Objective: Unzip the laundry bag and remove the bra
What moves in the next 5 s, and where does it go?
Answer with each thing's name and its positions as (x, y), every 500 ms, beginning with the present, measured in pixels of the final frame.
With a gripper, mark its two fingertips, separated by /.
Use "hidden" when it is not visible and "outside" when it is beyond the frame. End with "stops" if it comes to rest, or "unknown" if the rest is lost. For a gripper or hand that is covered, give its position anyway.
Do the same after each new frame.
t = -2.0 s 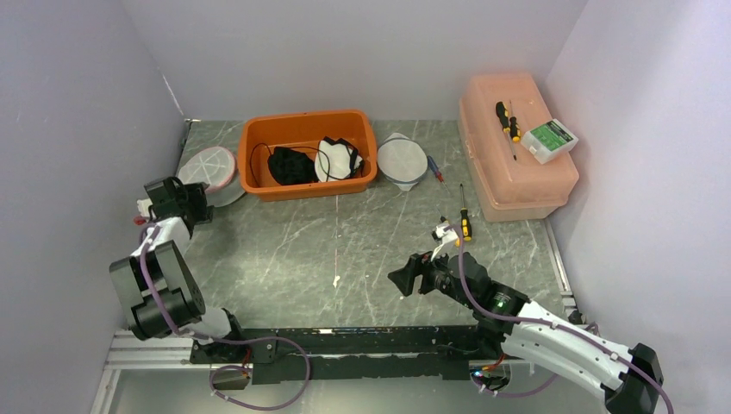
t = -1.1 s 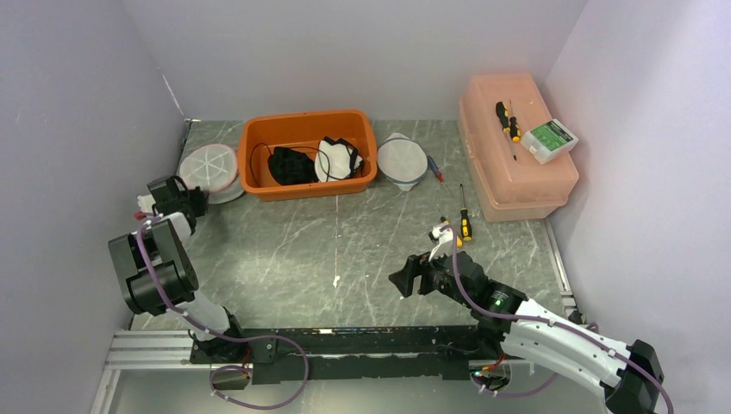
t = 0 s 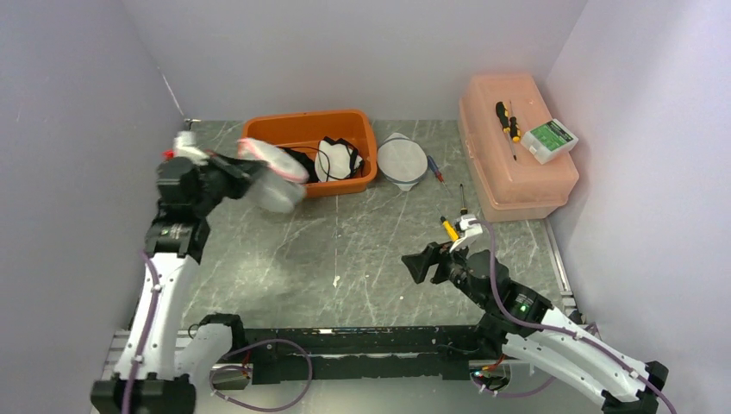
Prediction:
white mesh laundry bag with pink zipper: (273, 175) (296, 205) (320, 235) (338, 260) (331, 265) (329, 266) (329, 266) (334, 262) (344, 253) (360, 247) (373, 247)
robot's left gripper: (264, 162)/(264, 162) (350, 227)/(350, 227) (342, 247)/(342, 247) (308, 259)/(308, 259) (285, 267)/(306, 259) (313, 215)/(340, 219) (332, 226)/(353, 235) (339, 249)/(353, 256) (351, 254)/(351, 254) (366, 221)/(366, 221) (374, 228)/(374, 228)
robot's right gripper: (403, 256)/(427, 250) (418, 245)/(440, 244) (406, 254)/(430, 253) (388, 261)/(411, 256) (370, 273)/(390, 266) (363, 280)/(380, 273) (366, 287)/(382, 280) (358, 275)/(367, 273) (362, 264)/(374, 262) (399, 239)/(420, 229) (407, 252)/(428, 247)

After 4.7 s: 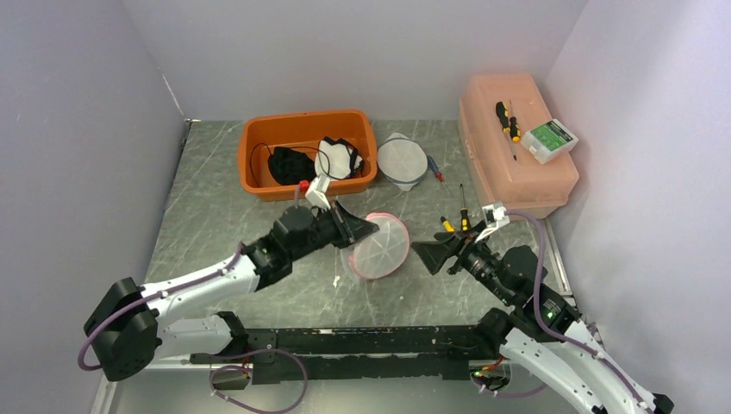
white mesh laundry bag with pink zipper: (377, 246) (369, 249) (359, 252) (357, 251) (358, 251) (359, 252) (357, 254) (353, 256) stops
robot's left gripper: (377, 226)/(377, 226) (364, 229)/(364, 229) (333, 255)/(347, 240) (308, 242)/(331, 234) (335, 247)/(352, 246) (346, 246)/(346, 246) (351, 253)/(351, 253) (346, 247)/(346, 247) (332, 260)/(343, 245) (325, 268)/(349, 259) (331, 270)/(345, 261)
robot's right gripper: (413, 242)/(434, 234) (403, 260)/(423, 259) (388, 264)/(405, 267) (386, 264)/(402, 265) (386, 267)/(398, 267) (385, 269)/(396, 266) (382, 258)/(393, 262) (385, 261)/(395, 270) (382, 259)/(392, 264) (381, 272)/(394, 270) (370, 277)/(383, 270)

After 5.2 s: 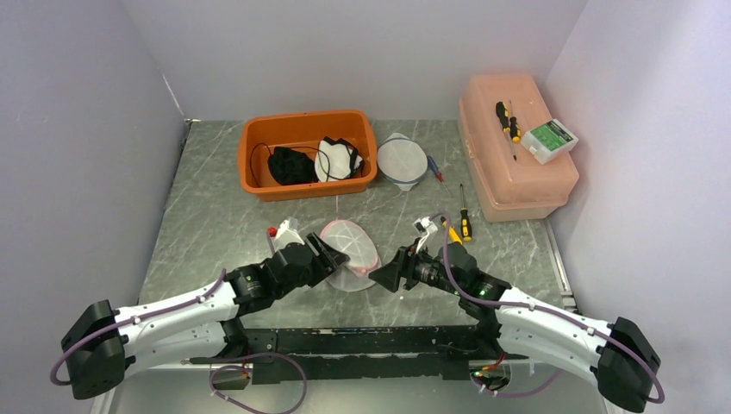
robot's left gripper: (334, 266)/(347, 256) (327, 271)/(342, 258) (334, 263)/(342, 256) (345, 248)/(345, 248) (349, 246)/(349, 246) (349, 245)/(349, 245) (349, 246)/(349, 246) (349, 247)/(349, 247) (349, 248)/(349, 248) (348, 250)/(348, 250) (352, 257)/(352, 257)
robot's right gripper: (369, 274)/(382, 267) (371, 275)/(384, 265) (371, 275)/(384, 265) (369, 279)/(382, 268) (362, 286)/(374, 277) (359, 281)/(368, 275) (360, 277)/(365, 274) (362, 276)/(364, 274) (364, 275)/(365, 275) (370, 276)/(370, 276) (385, 272)/(385, 272)

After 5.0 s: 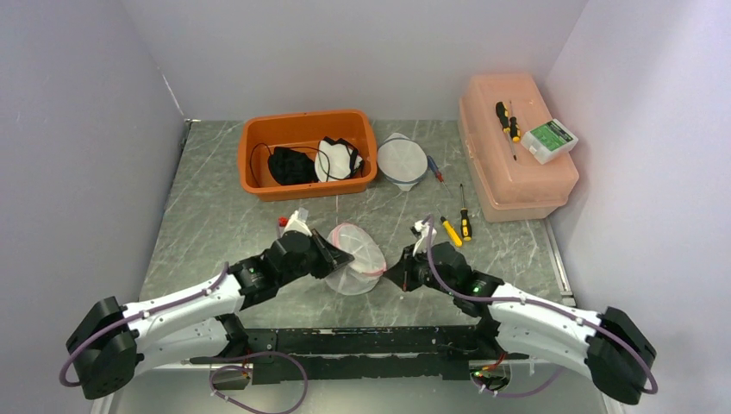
white mesh laundry bag with pink zipper: (354, 260) (359, 253) (364, 247) (367, 245) (368, 245) (367, 246) (365, 248) (361, 246) (364, 245) (372, 247) (373, 248)
robot's left gripper: (352, 257)/(352, 257) (369, 224)/(369, 224) (355, 236)/(362, 233) (345, 261)/(365, 251) (362, 260)/(377, 252) (368, 257)/(371, 256) (365, 254)/(365, 254) (357, 250)/(357, 250) (356, 243)/(356, 243) (336, 255)/(357, 250) (356, 277)/(369, 270)
robot's right gripper: (385, 272)/(385, 272) (399, 258)/(400, 258) (391, 271)/(392, 271) (385, 273)/(385, 273) (381, 275)/(381, 275) (379, 277)/(379, 276) (383, 273)/(383, 273) (393, 263)/(393, 263) (381, 277)/(381, 277) (376, 279)/(377, 279) (375, 279)/(376, 278)

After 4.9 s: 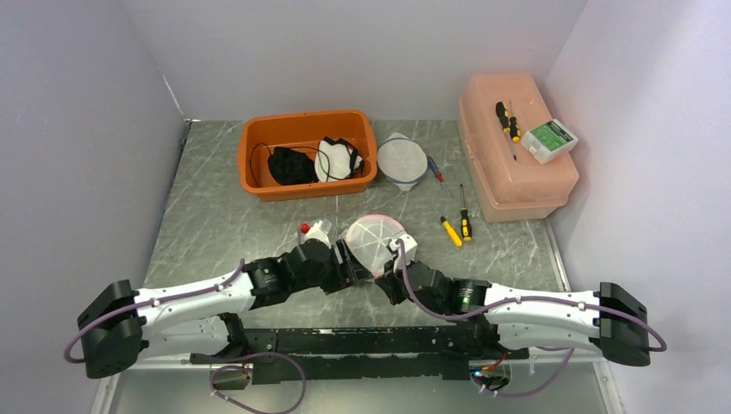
robot's left gripper: (354, 281)/(371, 274) (356, 269)/(369, 262) (359, 262)/(359, 262) (356, 255)/(356, 255) (361, 239)/(362, 239) (337, 249)/(356, 244) (356, 288)/(377, 277) (354, 277)/(373, 262) (353, 271)/(366, 259) (360, 258)/(360, 258) (359, 248)/(359, 248)
robot's right gripper: (376, 279)/(376, 279) (371, 280)/(371, 280) (374, 278)/(374, 278) (391, 265)/(391, 265) (384, 270)/(384, 270) (375, 284)/(375, 284) (372, 277)/(372, 277) (373, 274)/(373, 274) (368, 276)/(368, 276) (373, 276)/(373, 276) (390, 264)/(390, 264)

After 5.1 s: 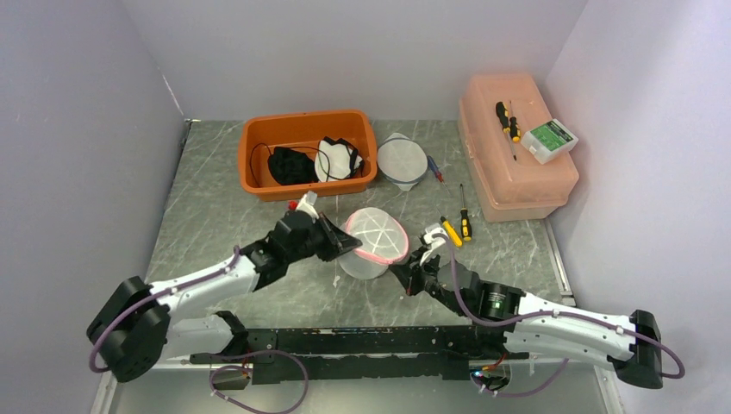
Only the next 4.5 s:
white mesh laundry bag with pink zipper: (372, 242) (368, 241) (363, 246) (362, 246) (360, 247) (350, 249) (364, 246) (369, 247) (363, 255) (363, 254)
robot's left gripper: (360, 242)/(360, 242) (357, 232)/(370, 226) (340, 262)/(361, 253) (349, 272)/(371, 257) (354, 259)/(360, 254) (353, 250)/(353, 250) (366, 240)/(366, 240) (356, 245)/(360, 243) (332, 265)/(353, 254) (347, 276)/(367, 257)
robot's right gripper: (391, 264)/(391, 264) (383, 274)/(383, 274) (377, 276)/(377, 276) (367, 273)/(368, 273) (364, 274)/(364, 274) (379, 270)/(380, 270) (397, 259)/(398, 259) (384, 273)/(384, 272) (372, 273)/(372, 272) (369, 272)/(369, 272)

